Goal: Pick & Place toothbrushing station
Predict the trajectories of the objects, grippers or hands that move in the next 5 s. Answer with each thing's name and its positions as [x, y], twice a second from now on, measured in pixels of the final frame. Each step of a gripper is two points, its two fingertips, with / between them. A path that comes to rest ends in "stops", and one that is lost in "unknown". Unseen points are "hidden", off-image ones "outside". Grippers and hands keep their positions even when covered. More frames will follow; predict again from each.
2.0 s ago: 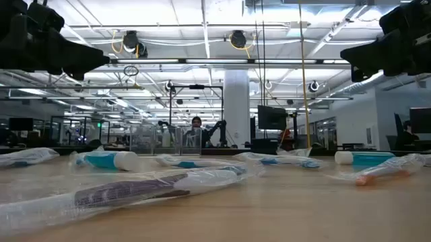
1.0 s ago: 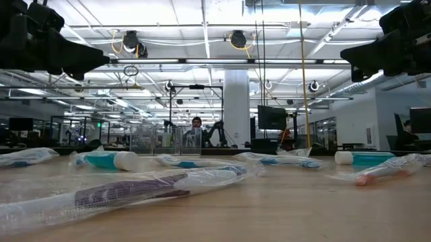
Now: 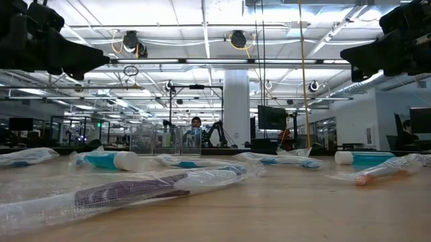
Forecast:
wrapped light blue toothbrush: [86, 157] [86, 157] [86, 157] [86, 157] [86, 157] [86, 157] [85, 157] [75, 158] [74, 143] [116, 105] [151, 64]
robot's left gripper: [109, 59]/[103, 54] [110, 58]/[104, 52] [110, 61]/[104, 51] [110, 41]/[104, 28] [136, 69]/[136, 61] [106, 129]/[118, 125] [93, 153]/[107, 151] [94, 163]/[102, 163] [104, 155]/[105, 155] [150, 84]/[150, 84] [165, 46]/[165, 46]
robot's right gripper: [344, 64]/[344, 65] [344, 62]/[344, 62] [343, 50]/[343, 50] [328, 32]/[328, 32] [280, 41]/[280, 42] [266, 67]/[267, 68] [263, 67]/[268, 71] [263, 66]/[267, 69] [262, 55]/[267, 58] [262, 54]/[267, 57] [262, 50]/[267, 53]

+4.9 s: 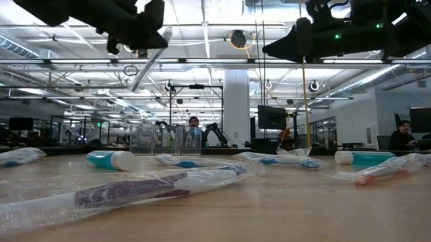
wrapped light blue toothbrush: [151, 58] [154, 85] [149, 100] [145, 116] [143, 124] stops
robot's left gripper: [166, 44]/[167, 44] [167, 71]/[167, 71] [169, 98]/[169, 98] [159, 99]/[160, 100] [144, 95]/[153, 99] [146, 84]/[154, 88] [183, 63]/[188, 60] [179, 73]/[179, 63] [169, 52]/[166, 39] [145, 106]/[131, 98] [139, 149]/[117, 154]

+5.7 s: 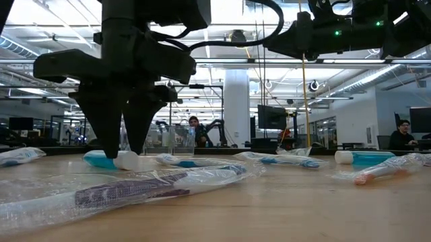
blue mouthwash bottle: [110, 161] [110, 161] [110, 159] [133, 158] [135, 159] [135, 159] [135, 159] [134, 158] [143, 134] [165, 84] [180, 72]
robot's left gripper: [134, 154]/[111, 157] [134, 167]/[114, 171] [136, 157]/[125, 160] [161, 111]/[155, 113] [136, 134]/[138, 142] [142, 140]/[151, 144] [149, 145]/[160, 149] [145, 161]/[155, 164] [161, 153]/[166, 154] [174, 61]/[180, 61] [193, 63]/[198, 62]

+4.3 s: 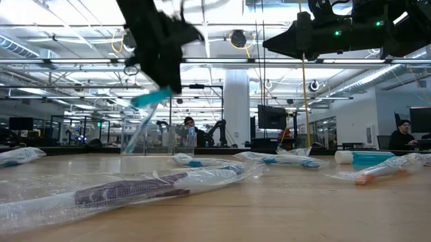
blue mouthwash bottle: [156, 97] [178, 64] [181, 85] [173, 101] [164, 116] [163, 129] [164, 138] stops
robot's left gripper: [175, 93]/[180, 92] [189, 55]/[195, 55] [185, 71]/[190, 69] [172, 91]/[176, 90] [169, 105]/[174, 105] [167, 117]/[173, 117] [166, 118]/[173, 117] [169, 89]/[176, 87] [178, 57]/[183, 53] [180, 49]/[182, 42] [180, 45]/[182, 38]
robot's right gripper: [262, 45]/[267, 48] [262, 45]/[267, 48] [262, 45]/[267, 48] [262, 45]/[267, 48] [262, 45]/[267, 48] [262, 45]/[267, 48] [262, 45]/[267, 48] [262, 45]/[267, 48] [262, 45]/[267, 48] [262, 49]/[267, 52] [270, 92]/[275, 94]

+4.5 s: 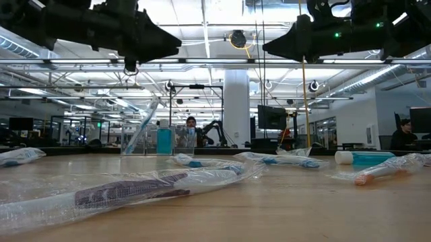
wrapped green toothbrush: [294, 153] [294, 153] [294, 153] [284, 144] [258, 123] [233, 102] [217, 97] [215, 115] [211, 110] [211, 109] [210, 104]
robot's left gripper: [180, 49]/[182, 42] [180, 45]/[182, 38] [180, 50]/[181, 45] [180, 51]/[181, 45] [179, 55]/[180, 50] [172, 48]/[175, 45] [159, 51]/[160, 48] [184, 70]/[185, 66] [213, 113]/[215, 115] [213, 120]/[214, 122] [214, 121]/[214, 121]
robot's right gripper: [262, 49]/[267, 52] [270, 92]/[275, 94] [291, 130]/[296, 131] [296, 154]/[303, 152] [301, 161]/[303, 161] [276, 126]/[277, 126] [253, 89]/[253, 89] [262, 108]/[261, 107] [257, 104]/[256, 103] [256, 104]/[255, 102] [253, 99]/[250, 95]

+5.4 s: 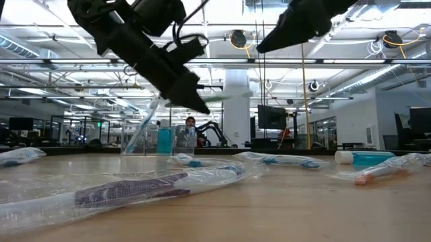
wrapped green toothbrush: [209, 99] [215, 63] [215, 50] [214, 56] [215, 63] [212, 75] [208, 85] [203, 89] [191, 91] [190, 103] [188, 114]
robot's left gripper: [211, 110]/[211, 111] [215, 70]/[216, 70] [221, 61]/[221, 61] [218, 67]/[219, 67] [218, 68]/[223, 67] [221, 62]/[227, 59] [219, 70]/[221, 70] [210, 78]/[211, 78] [190, 75]/[191, 75] [189, 102]/[192, 102] [184, 106]/[192, 106]
robot's right gripper: [259, 52]/[258, 52] [251, 36]/[253, 47] [226, 32]/[228, 43] [227, 34]/[227, 36] [225, 46]/[225, 47] [212, 53]/[212, 54] [212, 59]/[213, 59] [215, 68]/[220, 72] [219, 78]/[225, 80] stops

